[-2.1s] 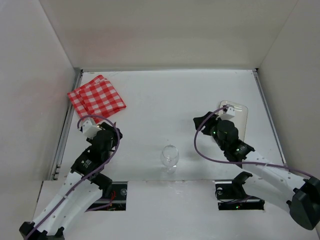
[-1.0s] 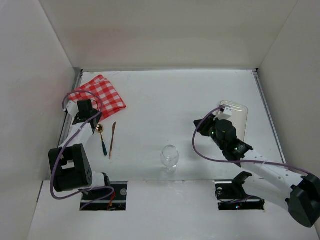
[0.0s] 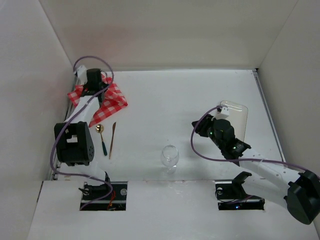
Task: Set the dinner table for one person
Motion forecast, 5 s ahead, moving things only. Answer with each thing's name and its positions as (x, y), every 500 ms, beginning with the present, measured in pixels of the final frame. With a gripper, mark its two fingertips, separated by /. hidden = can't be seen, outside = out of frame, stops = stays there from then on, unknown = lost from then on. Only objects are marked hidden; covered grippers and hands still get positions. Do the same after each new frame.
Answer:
red checkered cloth: (98, 100) (130, 87) (149, 95) (149, 95) (154, 95) (161, 96) (166, 97) stops
copper knife: (113, 140) hidden (113, 140) (113, 139) (114, 137) (114, 135) (114, 135) (114, 134) (112, 131) (110, 130) (111, 134)
robot's left gripper: (103, 86)/(103, 85) (172, 92)/(178, 94) (138, 86)/(146, 83) (116, 113)/(118, 110) (115, 121)/(117, 118) (124, 114)/(126, 111) (125, 114)/(127, 111) (122, 113)/(125, 110) (123, 126)/(125, 125) (115, 128)/(117, 126) (121, 123)/(125, 120)
robot's right gripper: (192, 122)/(195, 123) (194, 119)/(200, 121) (186, 111)/(195, 116) (183, 103)/(187, 107) (187, 106)/(187, 106) (198, 115)/(198, 115) (201, 116)/(201, 116) (203, 108)/(203, 108) (201, 108)/(205, 114) (208, 105)/(210, 107) (231, 112)/(236, 117)

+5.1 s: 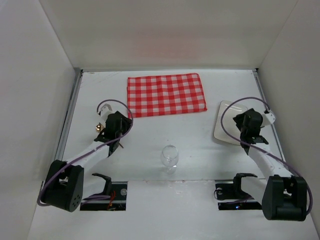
white rectangular plate: (231, 123) (230, 122) (229, 121) (227, 119) (227, 119) (226, 120) (227, 122) (228, 113) (189, 97) (180, 95) (177, 95)
robot's left gripper: (126, 123)/(130, 120) (140, 125)/(144, 122) (141, 124)/(145, 122) (141, 124)/(145, 122) (141, 124)/(145, 122) (141, 124)/(145, 122) (141, 125)/(145, 122) (138, 123)/(143, 120) (139, 117)/(146, 113) (154, 110)/(160, 107) (162, 106)/(165, 105)
robot's right gripper: (238, 115)/(244, 123) (243, 127)/(248, 135) (238, 128)/(240, 131) (236, 129)/(237, 130) (230, 128)/(235, 134) (235, 126)/(238, 130) (237, 128)/(237, 128) (237, 119)/(237, 120) (200, 101)/(200, 102) (188, 102)/(188, 103) (187, 100)/(187, 101)

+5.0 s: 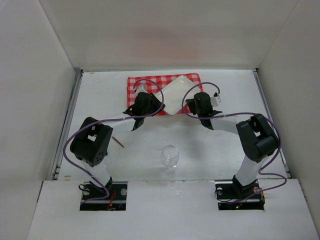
white rectangular plate: (177, 95) (175, 94) (170, 94) (169, 92) (166, 94) (164, 94) stops
robot's left gripper: (161, 107)/(165, 105) (161, 105)/(163, 103) (154, 95)/(156, 93) (151, 91)/(153, 89) (145, 95)/(146, 94) (145, 95)/(146, 94) (144, 96)/(145, 94) (142, 93)/(143, 92) (143, 95)/(144, 94) (141, 96)/(143, 93) (132, 89)/(135, 86)
robot's right gripper: (187, 100)/(187, 101) (186, 99)/(187, 101) (184, 92)/(187, 99) (188, 90)/(190, 93) (193, 105)/(197, 109) (195, 109)/(199, 114) (196, 111)/(196, 111) (197, 111)/(197, 111) (198, 112)/(198, 112) (198, 111)/(201, 116) (201, 106)/(209, 114)

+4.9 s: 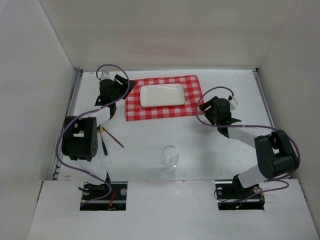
clear wine glass: (170, 158) (170, 158) (170, 158) (170, 158) (170, 158) (174, 138) (191, 79) (194, 71) (193, 78) (192, 75) (191, 73)
robot's left gripper: (132, 88)/(136, 83) (142, 113)/(144, 113) (138, 123)/(141, 122) stops
robot's right gripper: (201, 106)/(207, 114) (198, 121)/(198, 121) (172, 141)/(180, 135) (172, 146)/(179, 140) (172, 147)/(174, 146) (183, 129)/(183, 129) (204, 71)/(204, 71) (206, 59)/(206, 59) (202, 68)/(202, 68) (197, 66)/(205, 65) (197, 63)/(206, 62)

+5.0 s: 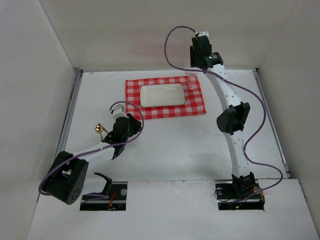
copper knife: (111, 135) (111, 135) (111, 135) (111, 135) (111, 135) (111, 135) (111, 135) (115, 135) (119, 137) (123, 137) (146, 123)
robot's left gripper: (136, 124)/(140, 122) (135, 123)/(139, 122) (131, 118)/(133, 118) (92, 115)/(95, 111) (89, 121)/(93, 116) (107, 138)/(110, 135) (113, 141)/(116, 138) (118, 138)/(119, 136) (121, 140)/(122, 139) (123, 141)/(124, 140) (149, 122)/(150, 122)
robot's right gripper: (197, 63)/(206, 62) (200, 56)/(209, 55) (190, 76)/(190, 76) (129, 129)/(132, 128) (118, 138)/(123, 134) (158, 134)/(162, 132) (162, 140)/(167, 138) (164, 139)/(170, 136) (175, 130)/(181, 128) (176, 129)/(183, 127) (191, 121)/(197, 121)

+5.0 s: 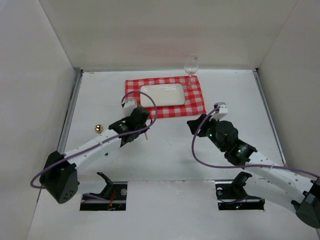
copper knife: (142, 125) (177, 105) (189, 97) stops
robot's left gripper: (143, 126)/(144, 125) (183, 104)/(184, 103) (191, 98)/(192, 98) (188, 99)/(189, 98) (187, 100)/(189, 100) (188, 102)/(191, 101) (189, 102)/(195, 101) (156, 108)/(158, 108) (103, 139)/(110, 134) (103, 150)/(107, 147) (108, 144)/(110, 142)
robot's right gripper: (188, 121)/(194, 121) (209, 125)/(212, 126) (210, 126)/(213, 128) (210, 126)/(213, 128) (210, 126)/(213, 127) (210, 125)/(214, 127) (210, 125)/(214, 127) (208, 128)/(209, 128) (193, 134)/(195, 134) stops

